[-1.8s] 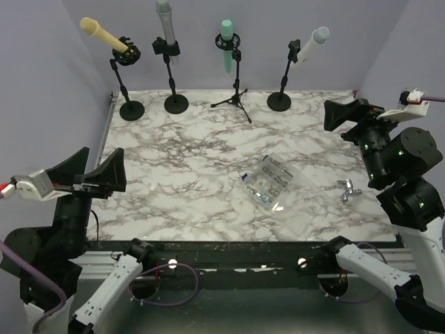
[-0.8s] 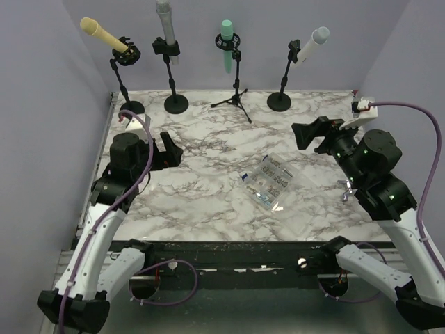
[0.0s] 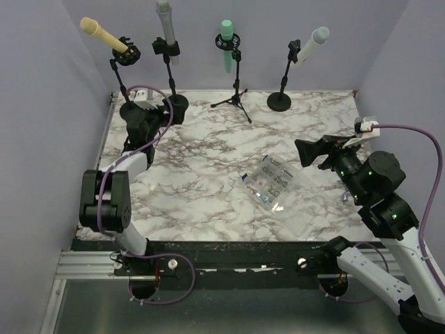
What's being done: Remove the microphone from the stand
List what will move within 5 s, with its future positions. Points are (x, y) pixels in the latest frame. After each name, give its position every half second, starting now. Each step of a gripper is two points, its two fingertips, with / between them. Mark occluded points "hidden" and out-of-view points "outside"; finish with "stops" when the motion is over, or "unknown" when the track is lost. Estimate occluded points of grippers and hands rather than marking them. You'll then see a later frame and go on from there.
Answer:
silver microphone: (168, 29) (168, 29) (168, 29) (169, 30) (176, 31) (181, 29) (182, 27) (181, 28) stops
black round-base stand with clip: (172, 78) (172, 78) (172, 78) (172, 78) (176, 79) stops
robot's left gripper: (166, 106)/(185, 105) (157, 72)/(173, 72) (162, 69)/(174, 69) (168, 67)/(176, 66) (172, 77)/(174, 77) (176, 77)/(179, 77) (177, 71)/(188, 71) (185, 65)/(194, 64) (190, 75)/(190, 75) (184, 80)/(192, 79) (173, 75)/(186, 71)
robot's right gripper: (297, 139)/(323, 135) (287, 140)/(312, 136) stops

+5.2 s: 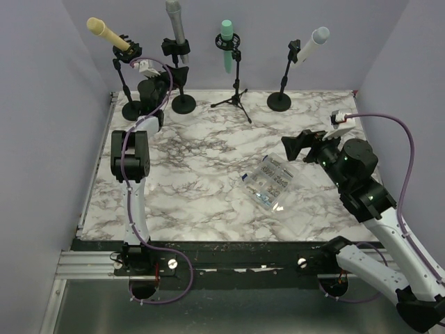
silver microphone: (178, 29) (179, 29) (157, 32) (166, 45) (187, 71) (208, 107) (202, 133) (201, 137) (205, 138) stops
black round-base stand with clip: (179, 79) (182, 78) (188, 80) (193, 95) (196, 123) (208, 153) (205, 177) stops
robot's left gripper: (171, 71)/(185, 67) (180, 68)/(190, 64) (186, 70)/(186, 70) (191, 85)/(192, 85) (197, 113)/(199, 113) (212, 143)/(213, 143) (208, 167)/(209, 168) (205, 172)/(210, 174) (196, 179)/(212, 184) (181, 177)/(198, 182) (172, 180)/(191, 185)
robot's right gripper: (284, 137)/(309, 133) (282, 136)/(307, 133) (282, 136)/(307, 132) (283, 137)/(308, 134) (277, 145)/(300, 141) (270, 153)/(291, 149) (256, 167)/(274, 161) (227, 189)/(245, 177) (213, 169)/(237, 158) (195, 153)/(227, 143) (196, 139)/(226, 132)

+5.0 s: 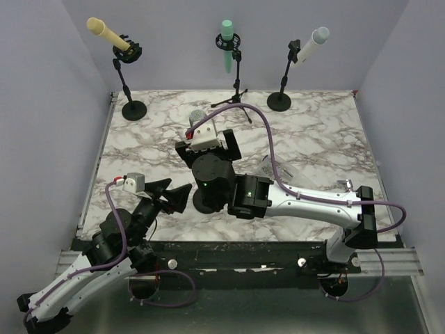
silver microphone: (205, 137) (205, 135) (209, 131) (210, 131) (211, 134) (219, 128) (256, 106) hidden hidden hidden (208, 216)
black round-base stand with clip: (205, 180) (205, 180) (206, 180) (207, 180) (207, 179) (208, 178) (209, 177) (188, 175) (155, 174) (126, 174) (122, 175)
robot's left gripper: (172, 180)/(191, 185) (172, 173)/(194, 180) (177, 163)/(201, 172) (190, 154)/(211, 169) (202, 153)/(207, 157) (200, 154)/(207, 160) (199, 156)/(207, 162) (185, 152)/(195, 158) (140, 155)/(155, 156) (107, 166)/(123, 162) (102, 168)/(117, 162)
robot's right gripper: (196, 140)/(226, 132) (201, 132)/(213, 129) (201, 133)/(214, 128) (200, 134)/(212, 129) (203, 136)/(215, 131) (209, 128)/(222, 122) (229, 107)/(243, 104) (250, 117)/(264, 114) (219, 165)/(227, 156) (196, 210)/(199, 199) (200, 221)/(201, 211)

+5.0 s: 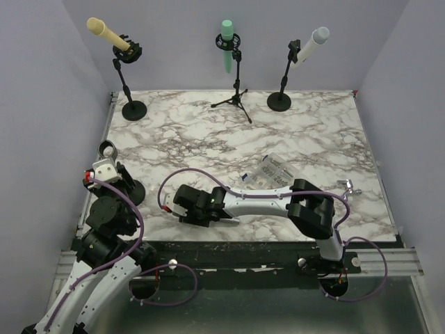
silver microphone: (208, 216) hidden hidden hidden hidden hidden hidden (193, 207) stops
black round-base stand with clip: (122, 175) (119, 176) (115, 177) (111, 174) stops
robot's left gripper: (101, 168)/(117, 162) (98, 169)/(113, 163) (95, 171)/(111, 165) (90, 173)/(115, 163) (89, 173)/(120, 162) (89, 173)/(120, 162) (81, 169)/(115, 161) (93, 158)/(128, 153) (94, 152)/(125, 145) (90, 143)/(120, 135) (88, 140)/(117, 131)
robot's right gripper: (200, 221)/(201, 211) (191, 215)/(192, 205) (188, 216)/(189, 202) (185, 217)/(186, 197) (182, 221)/(184, 196) (178, 217)/(182, 191) (178, 218)/(185, 189) (186, 224)/(193, 196) stops

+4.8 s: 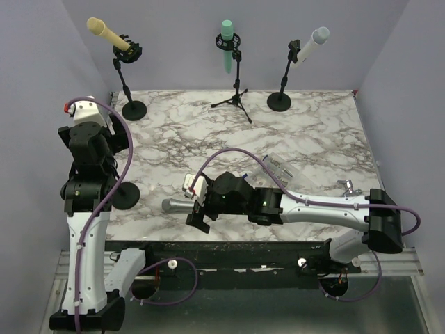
robot's left gripper: (87, 138)/(117, 129) (89, 141)/(117, 131) (97, 153)/(123, 141) (101, 158)/(126, 146) (101, 138)/(129, 127) (127, 118)/(151, 113) (142, 128)/(166, 128) (145, 129)/(169, 128) (152, 129)/(175, 129) (155, 129)/(177, 129) (156, 129)/(178, 130)
robot's right gripper: (186, 223)/(193, 195) (187, 223)/(194, 195) (185, 223)/(192, 194) (185, 222)/(192, 194) (184, 218)/(193, 190) (201, 206)/(218, 184) (224, 188)/(247, 174) (236, 170)/(260, 162) (240, 112)/(264, 111) (227, 95)/(248, 95) (229, 84)/(247, 85)

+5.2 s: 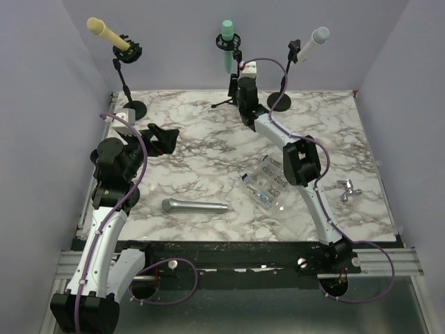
green microphone: (228, 45) (217, 56) (186, 93) (180, 112) (178, 117) (178, 117) (177, 115) stops
black tripod stand: (235, 78) (231, 83) (205, 120) (202, 135) (201, 139) (201, 139) (200, 137) stops
robot's left gripper: (156, 130)/(178, 129) (156, 130)/(178, 129) (156, 129)/(178, 129) (156, 129)/(178, 129) (157, 129)/(178, 130) (159, 127)/(181, 130) (161, 128)/(183, 133) (160, 127)/(183, 133) (158, 109)/(181, 115) (166, 94)/(185, 100) (165, 94)/(184, 98)
robot's right gripper: (232, 84)/(243, 84) (230, 94)/(235, 93) (208, 128)/(213, 126) (205, 147)/(210, 145) (206, 147)/(211, 144) (205, 156)/(220, 146) (212, 147)/(221, 142) (212, 144)/(231, 135) (227, 170)/(244, 163) stops

